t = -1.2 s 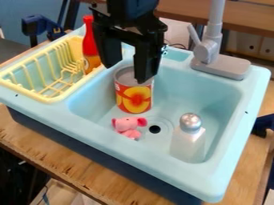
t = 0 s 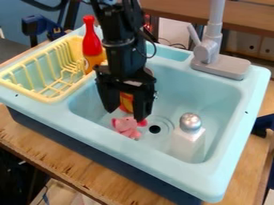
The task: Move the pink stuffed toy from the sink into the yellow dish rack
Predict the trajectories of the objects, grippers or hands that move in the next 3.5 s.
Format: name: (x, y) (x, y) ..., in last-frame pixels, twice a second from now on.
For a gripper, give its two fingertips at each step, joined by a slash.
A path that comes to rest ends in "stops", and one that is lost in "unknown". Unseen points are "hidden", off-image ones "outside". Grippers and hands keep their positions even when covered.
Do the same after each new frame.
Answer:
pink stuffed toy: (129, 128) (128, 127) (128, 125) (103, 91) (62, 64) (59, 72) (56, 81) (54, 87)
black robot gripper: (111, 110)/(140, 119) (114, 119)/(137, 127) (117, 128)/(133, 135) (93, 91)/(111, 96) (51, 63)/(71, 66) (47, 70)/(70, 73) (42, 77)/(68, 80) (38, 83)/(67, 86)

